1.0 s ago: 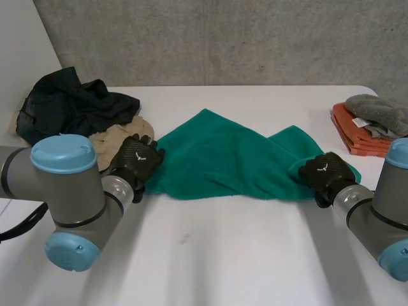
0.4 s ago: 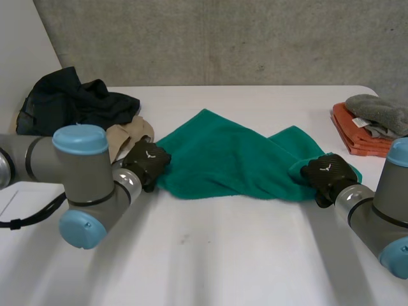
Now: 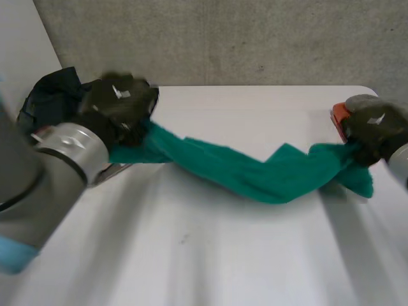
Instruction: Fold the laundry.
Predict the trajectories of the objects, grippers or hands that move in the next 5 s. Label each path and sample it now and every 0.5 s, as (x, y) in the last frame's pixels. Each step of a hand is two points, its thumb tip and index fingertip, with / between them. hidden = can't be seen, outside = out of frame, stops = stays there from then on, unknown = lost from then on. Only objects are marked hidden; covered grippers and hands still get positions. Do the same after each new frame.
green towel: (245, 167) (229, 164) (216, 167) (220, 141) (223, 116) (225, 63) (231, 152) stops
left robot hand: (135, 142)/(152, 115) (131, 129)/(146, 97) (129, 129)/(142, 101) (115, 96)/(127, 72) (100, 64)/(113, 42) outside (114, 179)/(129, 146) (114, 180)/(132, 145) (120, 176)/(137, 148) (123, 175)/(140, 148) (126, 173)/(143, 148)
right robot hand: (361, 162)/(346, 133) (330, 115)/(315, 81) (317, 147)/(305, 98) (338, 116)/(325, 77) (358, 85)/(345, 56) outside (341, 185)/(327, 160) (343, 187)/(330, 164) (344, 190)/(330, 166) stops

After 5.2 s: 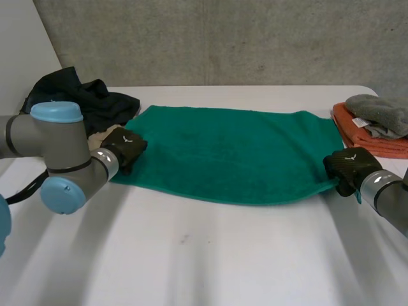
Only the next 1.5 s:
right robot hand: (343, 193)/(328, 168) (347, 190)/(333, 166) (351, 187)/(338, 164) (353, 185)/(341, 163)

